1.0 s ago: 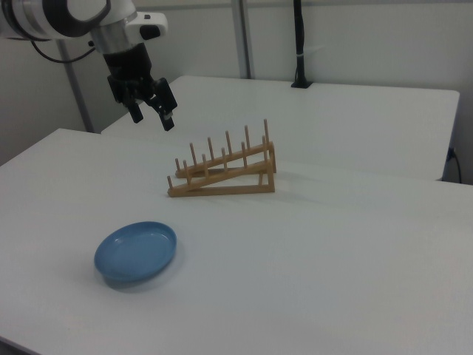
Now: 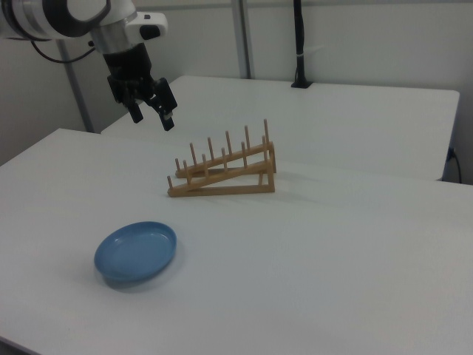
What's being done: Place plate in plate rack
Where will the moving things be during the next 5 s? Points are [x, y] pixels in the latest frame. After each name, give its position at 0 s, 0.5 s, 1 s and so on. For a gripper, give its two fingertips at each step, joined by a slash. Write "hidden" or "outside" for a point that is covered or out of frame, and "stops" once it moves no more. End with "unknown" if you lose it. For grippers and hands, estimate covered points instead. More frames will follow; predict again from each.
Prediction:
blue plate: [136, 251] [136, 251] [136, 251] [136, 251] [136, 251] [137, 244] [137, 236] [138, 228] [150, 180] [163, 135] [175, 122]
gripper: [170, 128]/[141, 121] [179, 145]/[140, 146] [202, 197]/[161, 200] [193, 236]/[156, 228] [193, 253]/[161, 242] [177, 255]/[158, 248] [165, 251]/[163, 250] [171, 232]/[170, 232] [183, 180]/[182, 180] [200, 126]/[199, 125] [204, 106]/[202, 106]

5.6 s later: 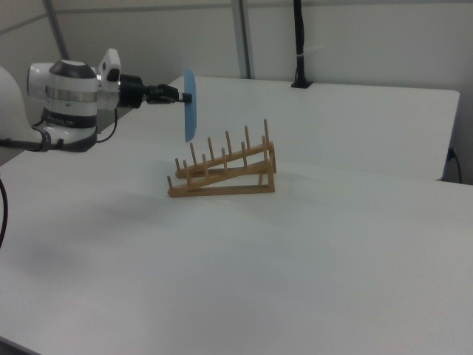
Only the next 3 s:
blue plate: [190, 106] [193, 121] [197, 135] [197, 139] [198, 144] [199, 148] [199, 148]
gripper: [192, 98]/[191, 99] [198, 115]/[197, 115] [197, 126]/[196, 127] [196, 126]/[189, 131] [178, 113]/[168, 111] [149, 118]/[138, 106] [113, 121]/[101, 104]

